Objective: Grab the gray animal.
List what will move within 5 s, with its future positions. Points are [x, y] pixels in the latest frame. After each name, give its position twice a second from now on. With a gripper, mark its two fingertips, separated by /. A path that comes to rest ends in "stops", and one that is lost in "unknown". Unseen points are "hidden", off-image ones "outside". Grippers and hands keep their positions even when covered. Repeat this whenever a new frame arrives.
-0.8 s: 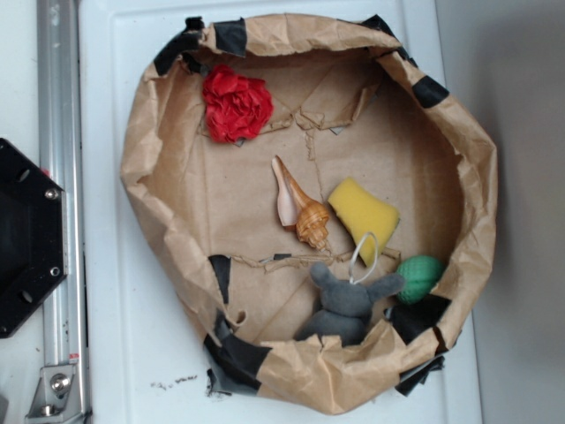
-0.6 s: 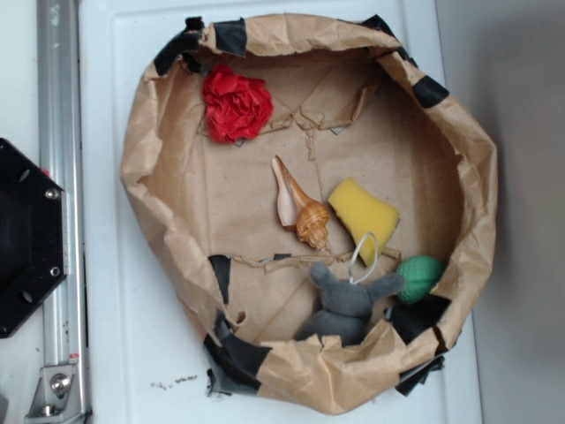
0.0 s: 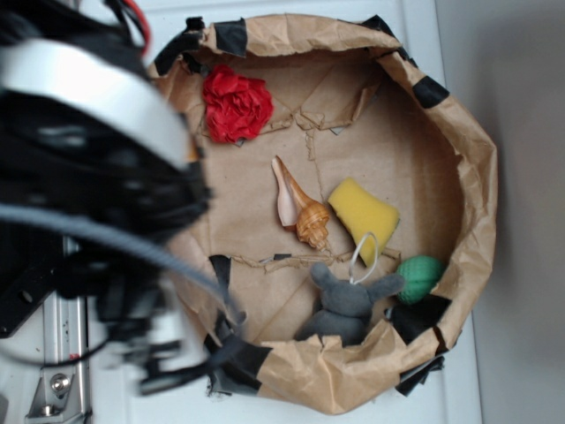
gray plush bunny: [344, 311] [344, 311] [344, 311] [344, 311] [344, 311] [344, 302] [344, 287] [344, 285] [344, 284] [353, 296] [358, 314]
black robot gripper: [132, 261]/[181, 234] [228, 257]/[284, 227] [268, 247]/[324, 216] [301, 258]/[352, 229] [318, 297]/[362, 272] [322, 295]/[361, 275] [322, 265]/[358, 247] [273, 218]/[324, 195] [265, 234]/[322, 212] [309, 278]/[366, 271] [335, 299]/[366, 291]

